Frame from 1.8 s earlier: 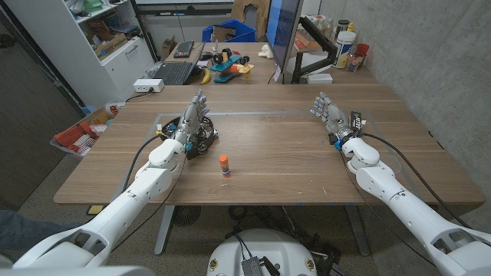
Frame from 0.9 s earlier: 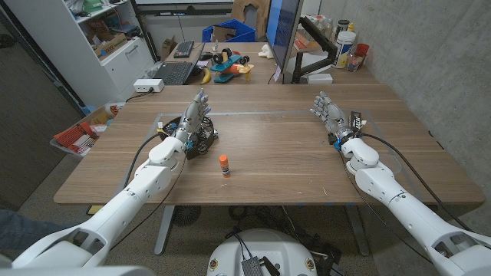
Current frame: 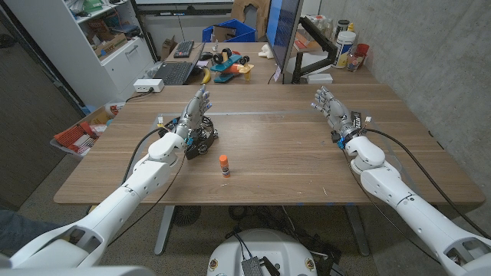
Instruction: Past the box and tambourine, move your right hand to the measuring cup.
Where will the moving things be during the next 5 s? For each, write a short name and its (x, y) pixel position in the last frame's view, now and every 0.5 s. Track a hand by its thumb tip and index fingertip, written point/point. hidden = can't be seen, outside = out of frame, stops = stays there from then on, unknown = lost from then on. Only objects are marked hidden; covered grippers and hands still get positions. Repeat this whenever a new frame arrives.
right robot hand: (318, 92)/(322, 87) (319, 88)/(323, 83) (320, 85)/(324, 80) (321, 83)/(325, 78) (321, 82)/(324, 77) (322, 80)/(323, 75) (324, 79)/(324, 73) (327, 79)/(327, 73) (330, 79)/(330, 73) (334, 80)/(333, 74) (337, 81)/(338, 75)

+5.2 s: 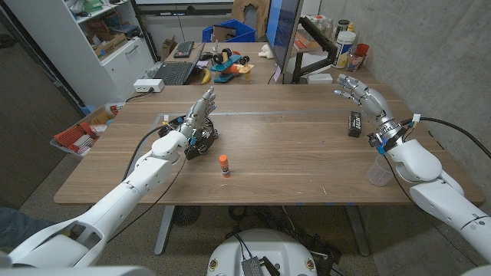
right robot hand: (339, 81)/(340, 75) (345, 82)/(345, 76) (351, 84)/(352, 77) (355, 86)/(354, 81) (360, 90)/(360, 84) (367, 94)/(365, 88) (371, 98)/(367, 91) (371, 103)/(368, 95) (369, 108)/(367, 98) (365, 113)/(365, 102) (363, 117)/(363, 106)

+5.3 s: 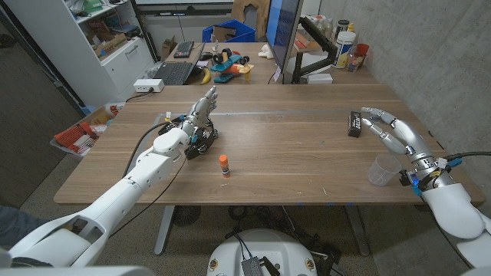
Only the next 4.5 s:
right robot hand: (362, 120)/(361, 109) (360, 124)/(360, 113) (357, 128)/(360, 117) (356, 132)/(359, 120) (356, 135)/(361, 124) (358, 138)/(362, 127) (359, 140)/(363, 130) (358, 143)/(363, 133) (358, 147)/(362, 136) (357, 149)/(362, 138)

